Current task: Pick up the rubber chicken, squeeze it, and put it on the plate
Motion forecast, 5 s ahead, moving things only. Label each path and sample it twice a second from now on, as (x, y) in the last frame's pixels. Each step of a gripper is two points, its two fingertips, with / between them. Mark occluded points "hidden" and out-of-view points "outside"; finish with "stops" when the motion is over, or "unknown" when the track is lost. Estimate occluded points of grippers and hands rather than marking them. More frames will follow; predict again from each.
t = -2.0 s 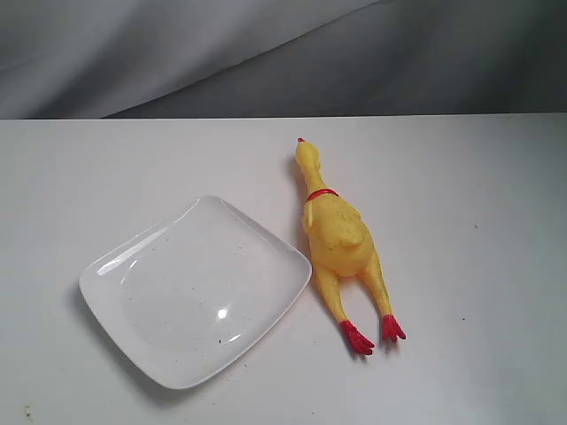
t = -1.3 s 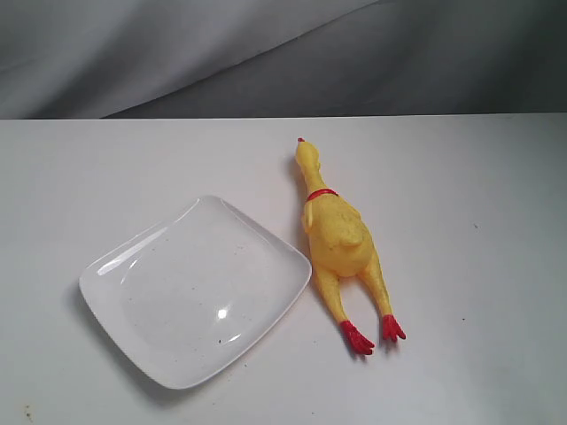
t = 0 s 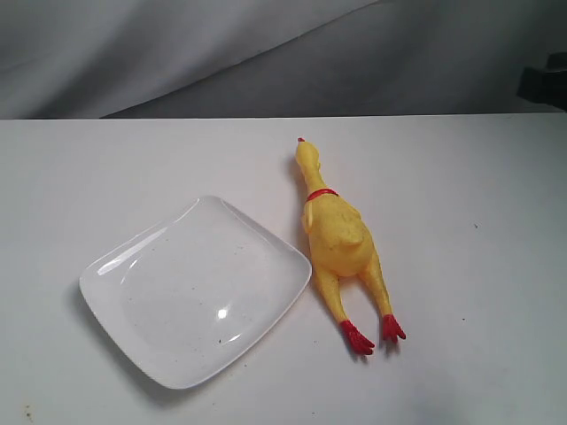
yellow rubber chicken: (339, 241) (339, 241) (339, 241) (339, 241) (339, 241) (335, 243) (318, 247) (290, 248) (261, 249) (246, 232) (250, 220)
robot's left gripper: outside outside outside outside outside outside outside outside outside outside (32, 264)/outside
robot's right gripper: (563, 58)/(563, 58) (541, 51)/(541, 51) (437, 219)/(438, 219) (376, 274)/(406, 254) (371, 285)/(401, 262) (366, 293)/(391, 275) (386, 268)/(396, 260) (413, 216)/(418, 203) (370, 277)/(373, 260) (359, 262)/(363, 246) (360, 248)/(365, 232)

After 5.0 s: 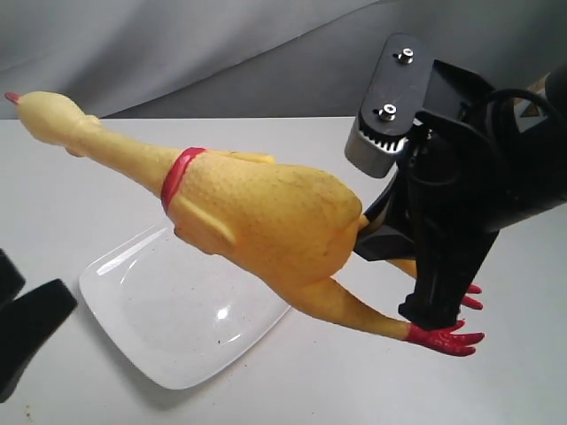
yellow rubber chicken: (250, 220) (248, 227) (242, 220) (236, 215) (235, 214) (234, 212) (233, 212) (233, 214) (234, 214) (231, 222) (233, 214)
robot's left gripper: (32, 264)/outside (92, 270)/(74, 223) (103, 224)/(78, 175) (144, 222)/(134, 172) (131, 205)/(122, 150) (169, 198)/(155, 146) (175, 189)/(171, 161) (173, 196)/(177, 180) (174, 187)/(176, 148) (176, 196)/(182, 186) (174, 183)/(176, 150)
robot's right gripper: (360, 248)/(365, 232) (354, 251)/(359, 236) (342, 246)/(347, 232) (335, 247)/(341, 233) (330, 252)/(335, 239) (330, 254)/(335, 241) (330, 254)/(335, 241) (329, 257)/(334, 244) stops

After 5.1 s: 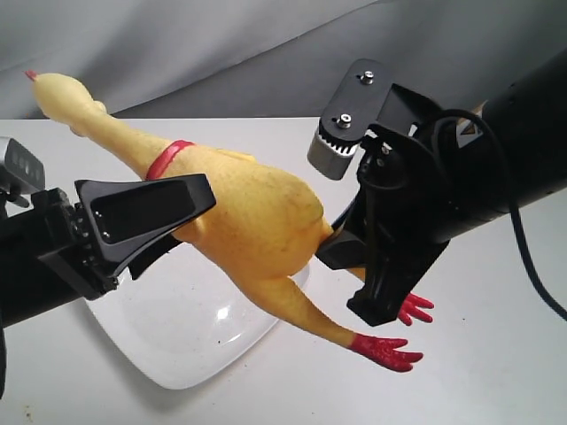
yellow rubber chicken: (234, 212) (229, 217) (229, 220) (230, 224) (226, 209) (219, 182) (212, 221) (215, 265) stops
robot's left gripper: (174, 182)/(176, 152) (175, 184)/(178, 172) (173, 198)/(186, 163) (177, 194)/(183, 180) (173, 207)/(191, 176) (188, 289)/(204, 282) (90, 329)/(85, 337) (57, 260)/(57, 261) outside outside outside
robot's right gripper: (326, 258)/(331, 246) (325, 259)/(331, 246) (326, 259)/(332, 247) (327, 259)/(332, 247) (327, 259)/(332, 247) (327, 210)/(334, 199) (275, 245)/(281, 237) (270, 290)/(285, 269) (322, 103)/(323, 102) outside outside

